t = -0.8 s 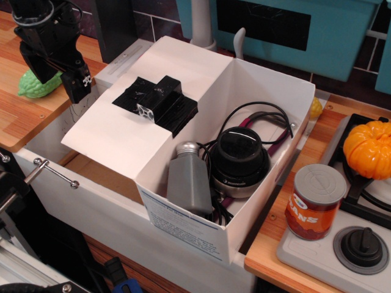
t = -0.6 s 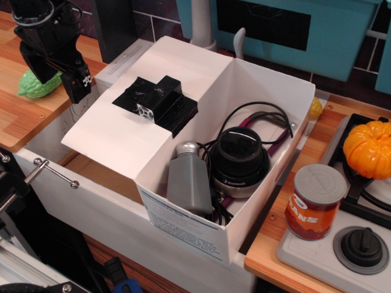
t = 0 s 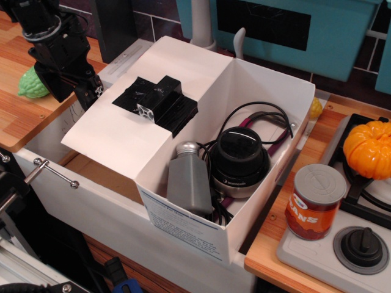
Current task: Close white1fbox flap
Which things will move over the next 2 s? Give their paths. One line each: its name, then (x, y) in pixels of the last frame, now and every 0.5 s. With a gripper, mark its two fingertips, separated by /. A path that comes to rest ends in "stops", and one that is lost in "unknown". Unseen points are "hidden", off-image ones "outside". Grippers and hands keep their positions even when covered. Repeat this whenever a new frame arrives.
white box flap: (150, 104) (150, 99) (154, 87) (173, 89) (203, 98)
black robot gripper: (89, 115)/(61, 101) (94, 107)/(68, 100) (104, 82)/(73, 70) (140, 78)/(101, 60) (193, 90)/(145, 64)

